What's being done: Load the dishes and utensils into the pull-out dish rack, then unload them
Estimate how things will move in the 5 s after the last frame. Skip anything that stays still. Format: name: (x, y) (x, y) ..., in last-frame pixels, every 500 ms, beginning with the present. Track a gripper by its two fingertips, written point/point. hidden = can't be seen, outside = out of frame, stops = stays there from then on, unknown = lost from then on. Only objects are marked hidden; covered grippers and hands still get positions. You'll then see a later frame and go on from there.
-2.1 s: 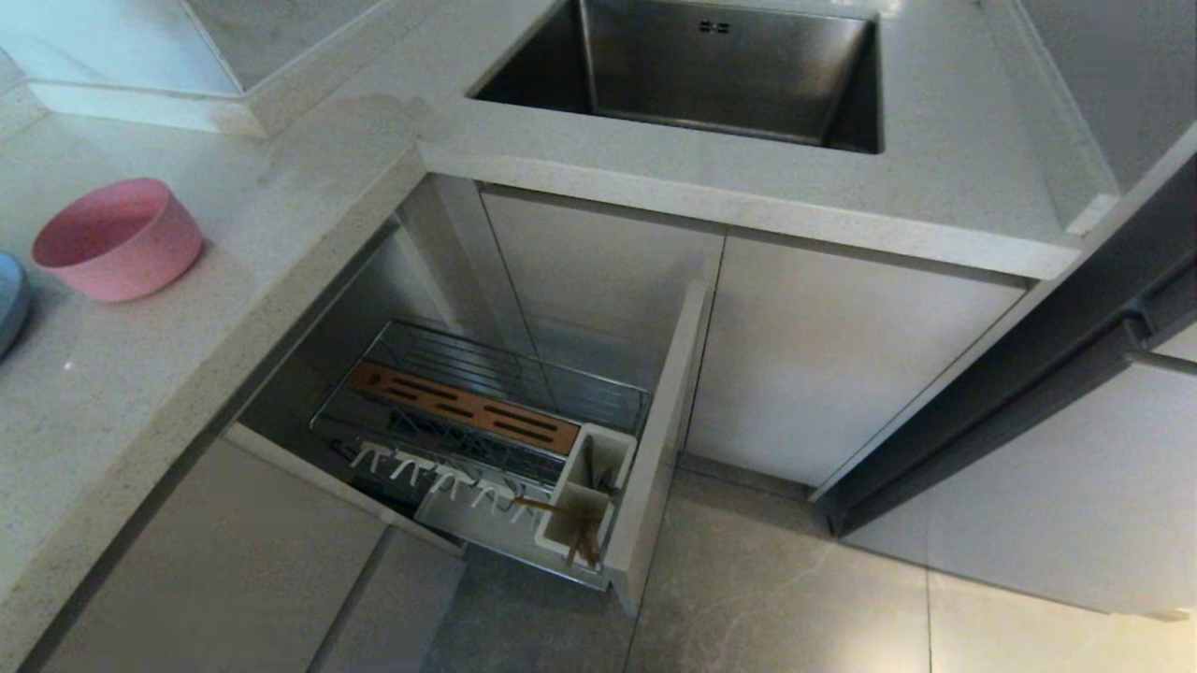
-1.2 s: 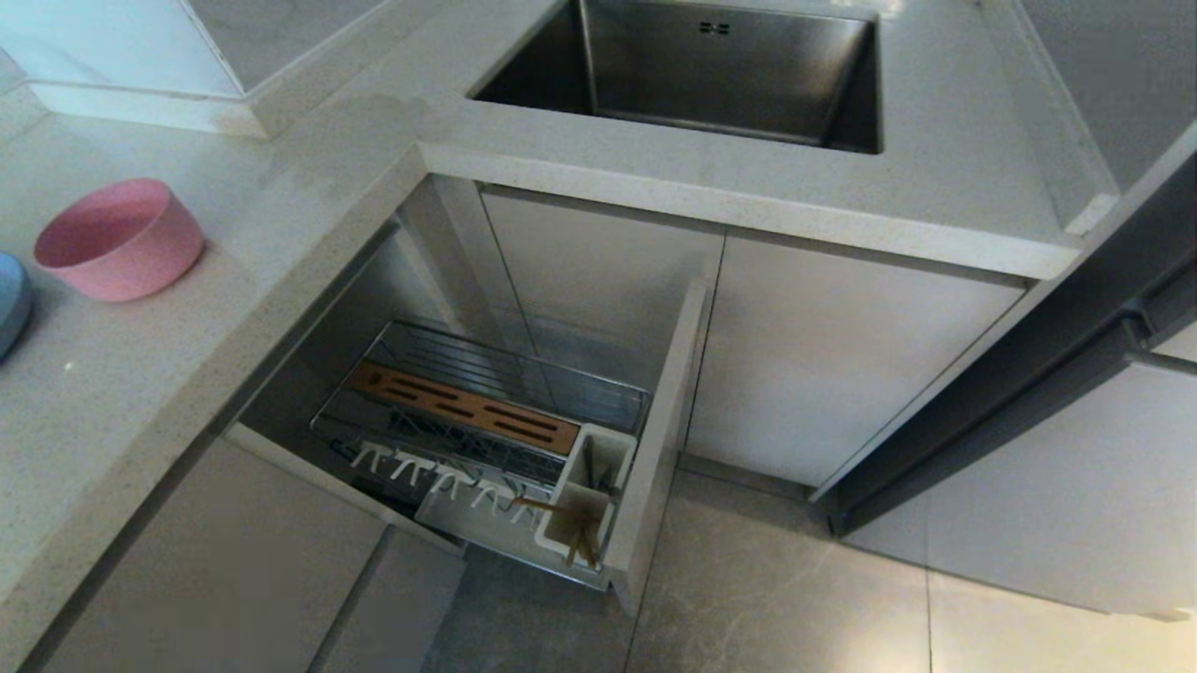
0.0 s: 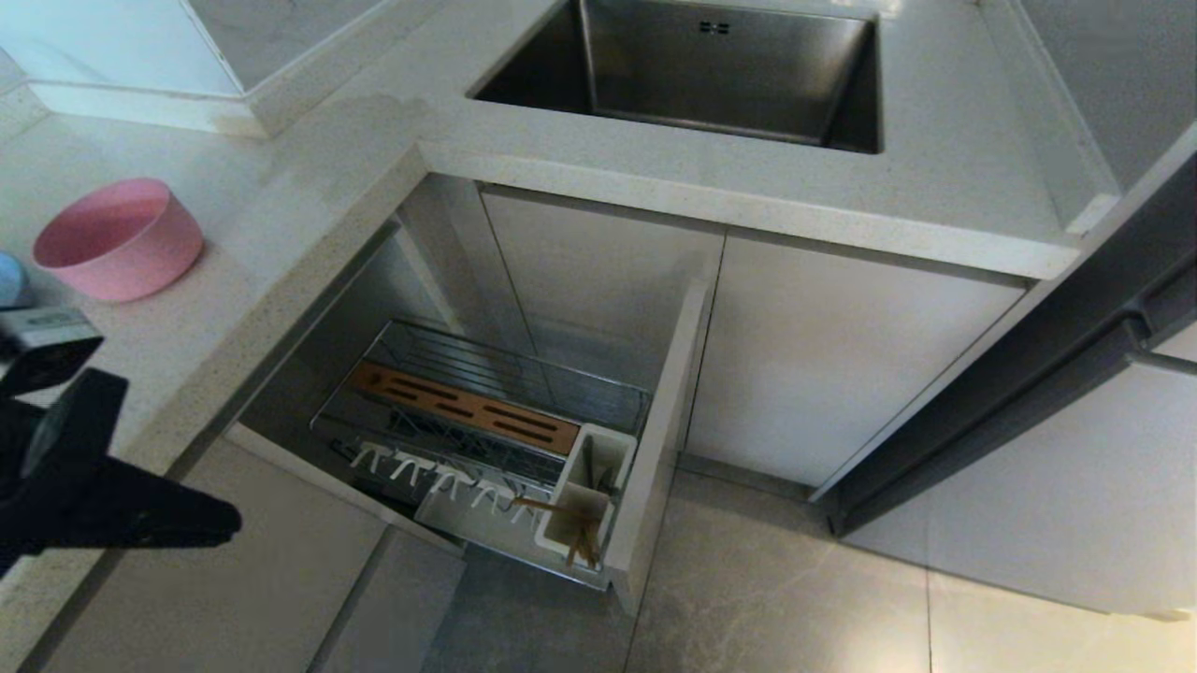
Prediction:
robot's left gripper: (228, 523)/(234, 517) (400, 475)/(405, 471) (478, 488)/(482, 484) (488, 497)/(492, 494) (491, 496)/(495, 493) (491, 494)/(495, 490) (485, 492)/(489, 489) (485, 491)/(489, 488) (493, 490)/(497, 487) (501, 493)/(505, 490) (505, 495)/(509, 492)

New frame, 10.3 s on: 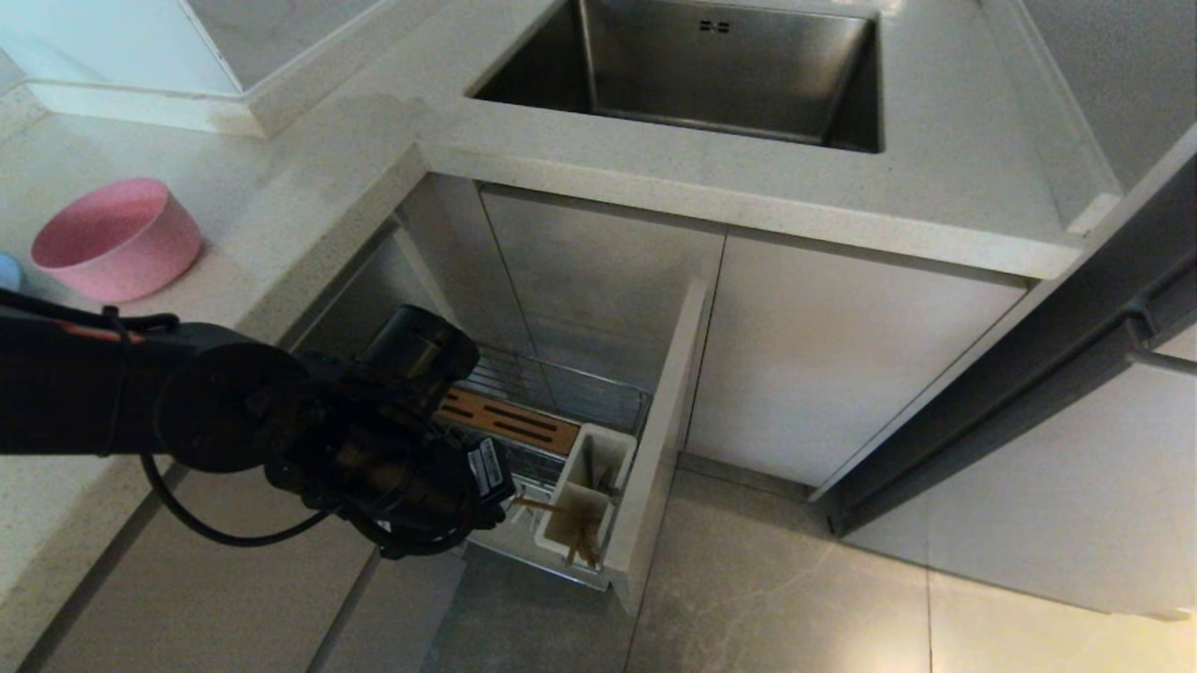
robot's left gripper: (495, 517)/(500, 515) (489, 511)/(494, 508) (469, 491)/(474, 489) (446, 401)/(451, 398) (431, 362)/(436, 360) (444, 397)/(450, 396) (484, 443)/(490, 441) (494, 461)/(500, 459) (487, 488)/(493, 487) (489, 477)/(494, 475) (512, 494)/(516, 492)

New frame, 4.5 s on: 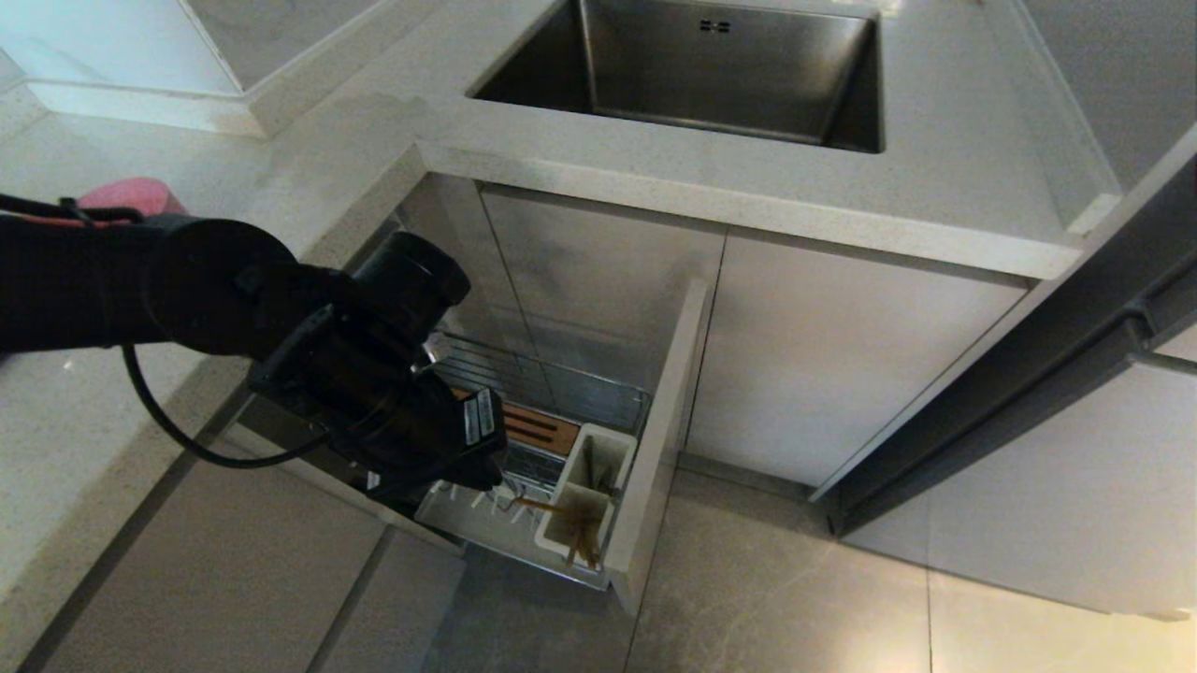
robot's left gripper: (492, 480)/(497, 478) (512, 494)/(516, 492) (502, 491)/(506, 489) (499, 490)/(503, 488) (503, 485)/(507, 483) (507, 478)/(512, 476) (517, 472)/(521, 470) (522, 475)/(526, 473) (526, 480)/(530, 478) (534, 493)/(538, 491) (537, 499)/(541, 498)

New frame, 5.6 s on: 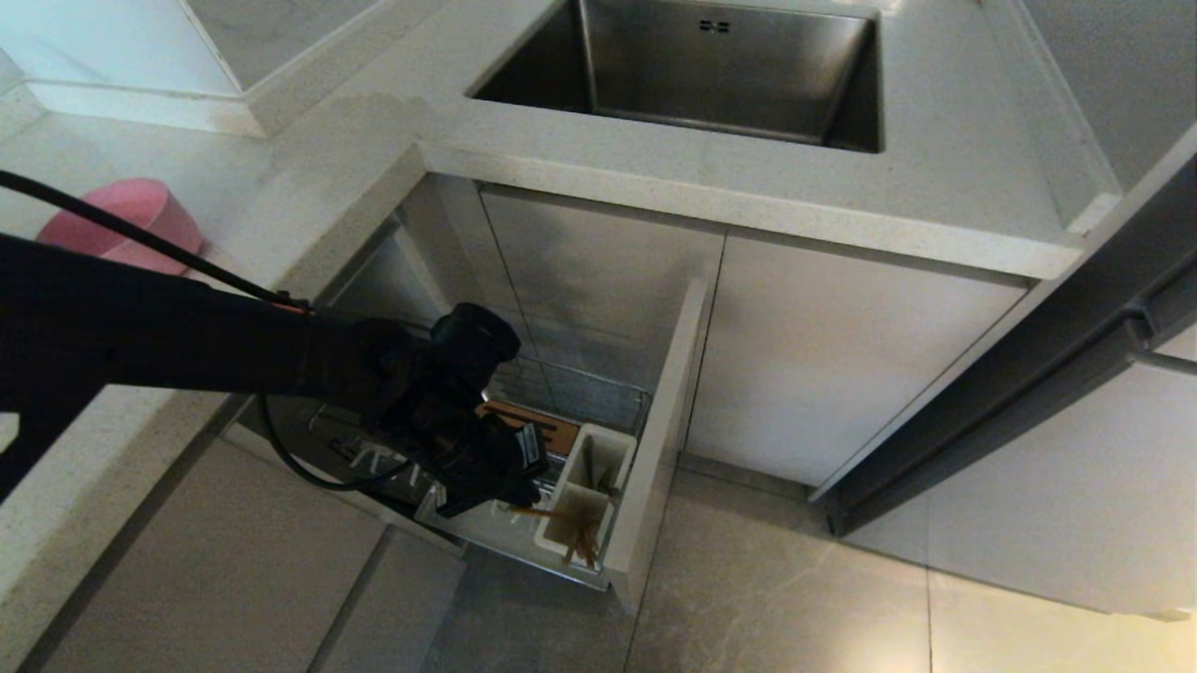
robot's left gripper: (532, 498)/(536, 496) (527, 490)/(531, 488) (517, 471)/(522, 470) (505, 452)/(510, 450) (498, 442)/(502, 440) stops

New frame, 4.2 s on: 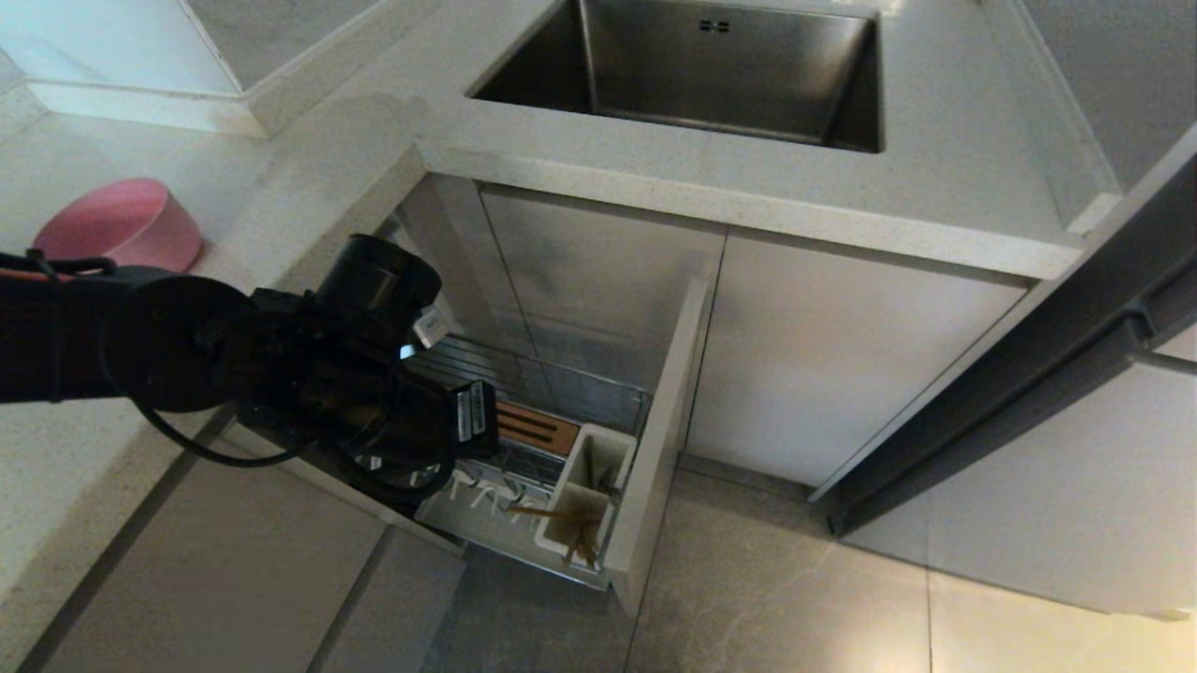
pull-out dish rack drawer: (520, 449) (520, 449) (520, 449) (520, 449) (520, 449) (520, 449) (520, 449) (520, 449) (520, 449) (505, 445) (492, 441)
robot's left gripper: (490, 448)/(495, 447) (490, 446)/(495, 445) (494, 442)/(499, 441) (487, 433)/(492, 432) (485, 391)/(490, 389) (532, 318)/(537, 315) (629, 363)/(634, 361) (696, 440)/(702, 439) (699, 487)/(704, 487) (672, 483)/(677, 483) (631, 452)/(636, 453)

